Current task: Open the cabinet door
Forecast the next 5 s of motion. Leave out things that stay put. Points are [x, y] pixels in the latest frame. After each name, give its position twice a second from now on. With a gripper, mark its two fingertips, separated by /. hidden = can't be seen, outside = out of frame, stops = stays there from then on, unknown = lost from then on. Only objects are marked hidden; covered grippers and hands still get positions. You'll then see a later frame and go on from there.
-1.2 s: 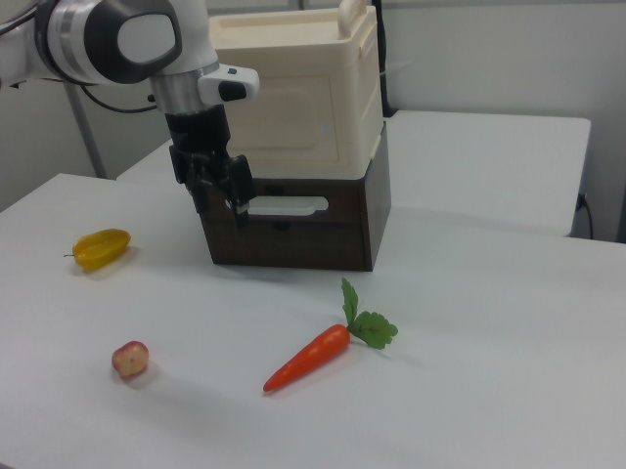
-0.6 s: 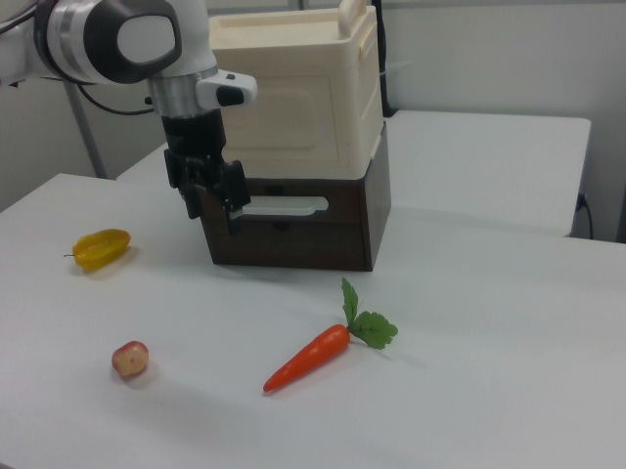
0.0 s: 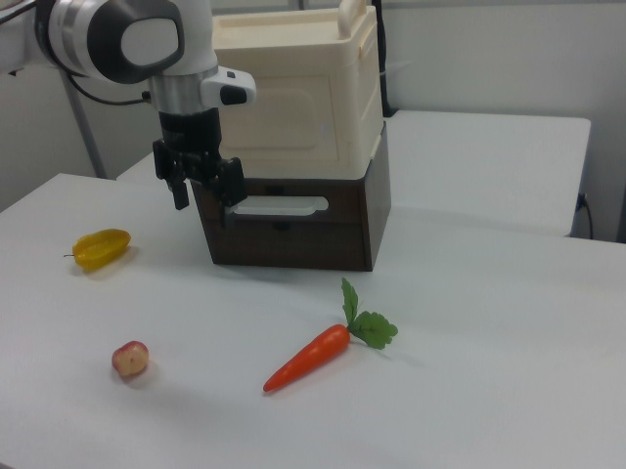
cream cabinet door with orange handle: [264, 120] [264, 120] [264, 120] [264, 120] [264, 120] [264, 120] [264, 121] [264, 121] [267, 133] [274, 145] [305, 152]
gripper: [227, 225]/[185, 209] [239, 204]/[197, 184] [241, 172]/[195, 161] [225, 140]/[180, 135] [226, 129]/[185, 127] [212, 132]/[197, 132] [205, 132]/[198, 131] [204, 134]/[197, 133] [194, 151]/[187, 150] [214, 189]/[204, 187] [250, 213]/[208, 204]

